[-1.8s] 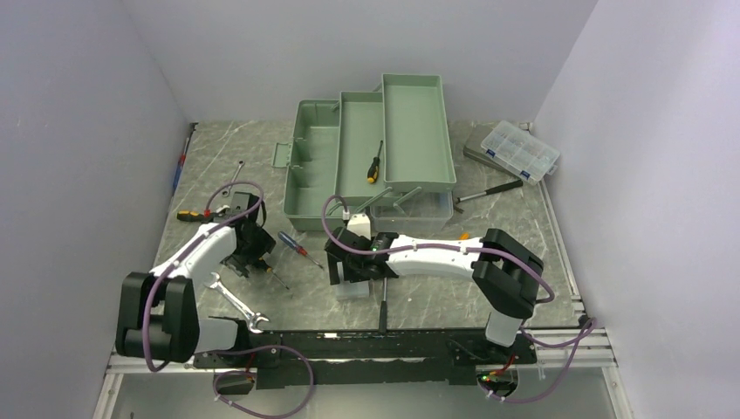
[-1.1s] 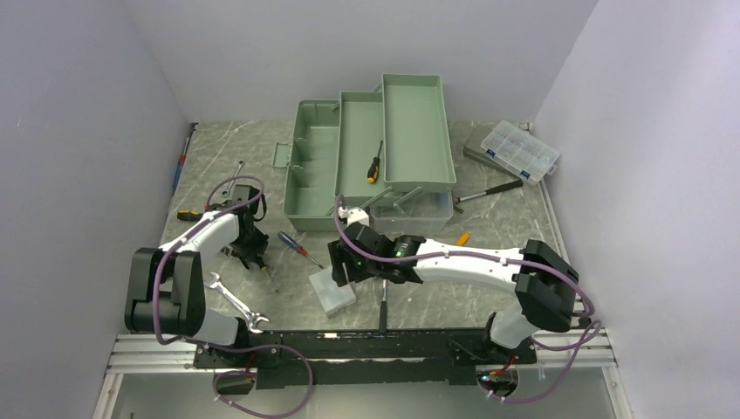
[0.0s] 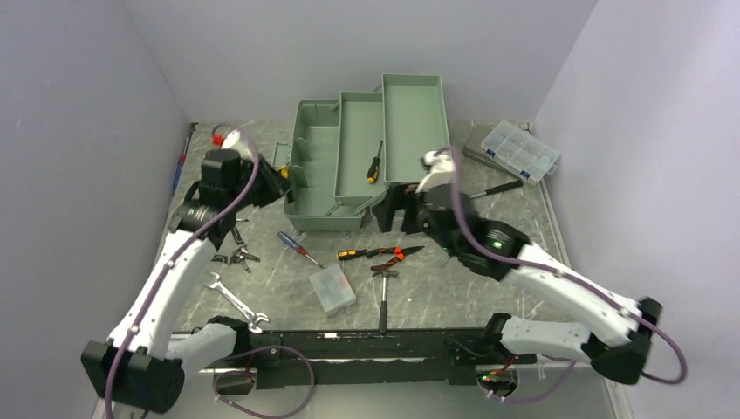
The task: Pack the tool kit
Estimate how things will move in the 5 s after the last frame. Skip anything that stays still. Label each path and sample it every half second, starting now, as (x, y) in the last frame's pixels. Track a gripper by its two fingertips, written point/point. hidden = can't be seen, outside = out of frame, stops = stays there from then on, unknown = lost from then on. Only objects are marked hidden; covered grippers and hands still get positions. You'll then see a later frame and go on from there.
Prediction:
medium black and yellow screwdriver: (287, 185) (343, 141) (355, 143) (347, 160) (345, 167) stops
small claw hammer: (384, 300) (384, 300) (384, 300) (384, 300) (384, 300) (384, 300) (378, 297) (366, 229) (406, 157) (420, 144) (421, 145)
robot's left gripper: (287, 186)/(292, 183) (345, 133)/(350, 131) (353, 138)/(367, 134) (335, 137)/(362, 135) (289, 184)/(319, 187) (273, 213)/(305, 214) (263, 213)/(296, 213) (255, 210)/(289, 209) (267, 215)/(299, 216) (269, 221)/(302, 221) (237, 234)/(271, 220)
robot's right gripper: (374, 207)/(407, 203) (413, 194)/(447, 193) (400, 236)/(432, 235) (392, 270)/(420, 270) (375, 293)/(400, 290) (375, 308)/(391, 306) (379, 304)/(380, 304) (355, 260)/(356, 259) (411, 158)/(412, 158) (414, 143)/(428, 144) (421, 135)/(445, 136)

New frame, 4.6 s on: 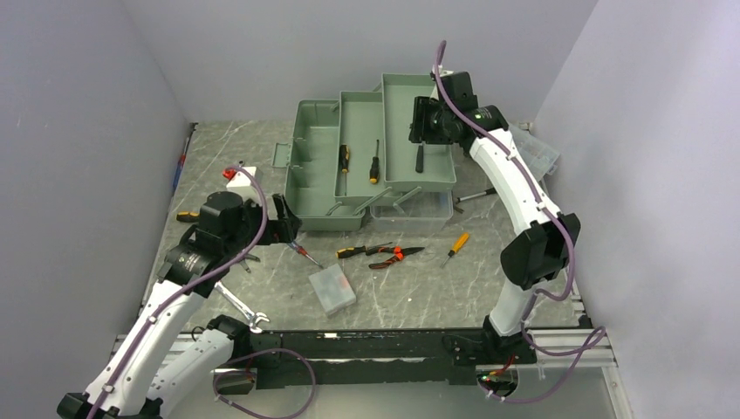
blue and red screwdriver: (299, 249) (299, 249) (299, 249) (299, 249) (299, 249) (301, 248) (302, 251) (292, 249) (281, 217) (320, 148) (357, 134)
robot's left gripper: (267, 221)/(299, 220) (225, 236)/(256, 216) (225, 246)/(246, 223) (272, 253)/(288, 231) (277, 252)/(289, 231) (287, 243)/(294, 229) (285, 250)/(291, 239) (273, 255)/(274, 254) (268, 199)/(269, 198) (313, 127)/(313, 127) (353, 115)/(353, 115)
robot's right gripper: (412, 137)/(429, 138) (425, 140)/(451, 141) (419, 180)/(444, 178) (420, 194)/(442, 190) (420, 194)/(443, 190) (421, 194)/(444, 190) (421, 193)/(443, 191) (421, 193)/(443, 191) (422, 193)/(443, 191) (437, 200)/(460, 198) (460, 226)/(481, 236)

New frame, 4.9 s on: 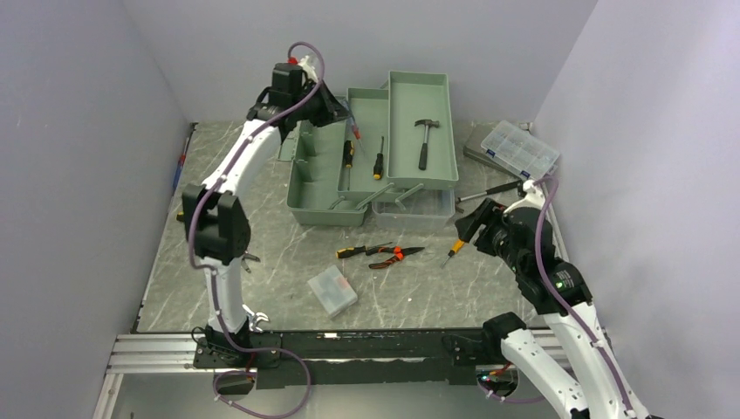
orange-handled screwdriver: (456, 248) (456, 248) (456, 248) (456, 248) (456, 248) (456, 248) (456, 248) (457, 248) (465, 240) (468, 170) (434, 128)
robot's left gripper: (349, 115)/(350, 114) (349, 129)/(370, 123) (330, 113)/(357, 110) (277, 178)/(310, 181) (253, 207)/(288, 211) (247, 220)/(282, 224) stops
robot's right gripper: (458, 221)/(480, 230) (465, 239)/(485, 252) (459, 243)/(479, 256) (457, 244)/(476, 256) (452, 242)/(471, 253) (454, 228)/(468, 237) (464, 226)/(476, 237) (459, 236)/(467, 243) (473, 235)/(474, 235) (484, 156)/(485, 156) (428, 113)/(429, 114)

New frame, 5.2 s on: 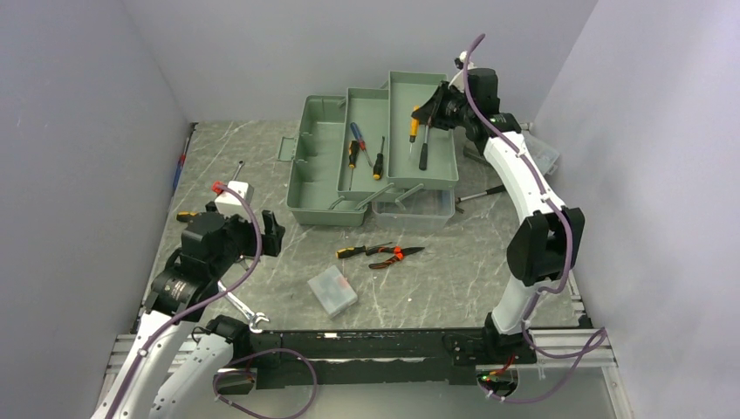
large claw hammer: (486, 193) (486, 193) (486, 193) (486, 193) (486, 193) (486, 193) (484, 208) (476, 233) (470, 237) (465, 202) (450, 132)
robot's left gripper: (248, 222)/(283, 227) (251, 223)/(285, 228) (254, 223)/(288, 229) (254, 223)/(288, 229) (253, 223)/(287, 229) (254, 223)/(288, 230) (254, 223)/(288, 230) (257, 224)/(290, 231) (299, 234)/(325, 244) (317, 231)/(342, 242) (296, 216)/(327, 222)
robot's right gripper: (417, 115)/(418, 115) (427, 100)/(443, 105) (510, 125)/(522, 138) (503, 159)/(516, 176) (499, 181)/(511, 195) (497, 185)/(509, 198) (500, 193)/(501, 194) (496, 220)/(497, 221) (474, 232)/(476, 233) (486, 190)/(488, 191) (461, 108)/(463, 108)

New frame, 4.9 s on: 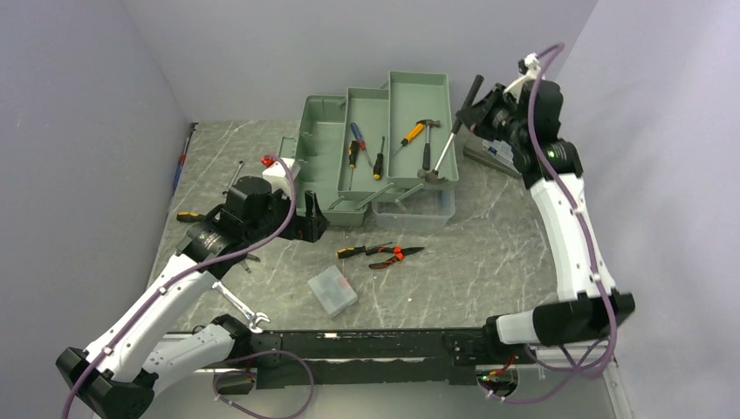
large claw hammer: (452, 133) (434, 125) (429, 134) stops
robot's left gripper: (298, 216)/(329, 222) (277, 215)/(311, 218) (262, 213)/(296, 211) (236, 222)/(269, 209) (204, 248)/(226, 226) (203, 247)/(220, 220) (186, 210)/(194, 182) (190, 220)/(196, 196) (211, 246)/(213, 221) (208, 241)/(207, 215) (204, 229)/(204, 219)
robot's right gripper: (463, 114)/(465, 114) (437, 107)/(439, 107) (416, 106)/(438, 108) (368, 176)/(389, 166) (336, 239)/(354, 224) (344, 252)/(360, 237) (346, 245)/(363, 228) (350, 239)/(369, 223) stops

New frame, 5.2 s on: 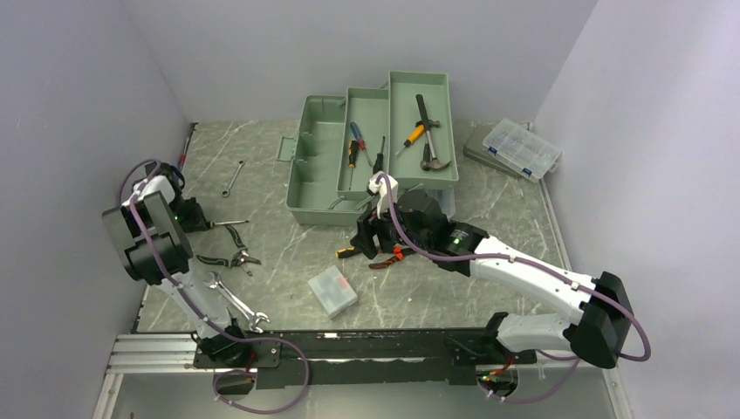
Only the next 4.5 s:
long black and yellow screwdriver: (209, 225) (211, 207) (256, 144) (341, 104) (358, 131) (371, 146) (377, 153) (377, 153) (377, 153) (368, 160)
black-handled pliers: (232, 255) (229, 275) stops
robot's left gripper: (204, 227)/(204, 226) (180, 212)/(180, 210) (275, 137)/(276, 136) (342, 103)/(344, 102) (353, 134)/(366, 126) (337, 127)/(362, 118) (271, 190)/(299, 179) (274, 202)/(294, 195) (291, 198)/(291, 198) (287, 212)/(287, 212)
robot's right gripper: (351, 240)/(369, 224) (356, 237)/(374, 222) (386, 188)/(406, 179) (433, 167)/(455, 168) (445, 165)/(468, 167) (451, 162)/(475, 167) (492, 153)/(510, 165) (464, 182)/(477, 194) (444, 189)/(455, 198) (442, 188)/(443, 188)

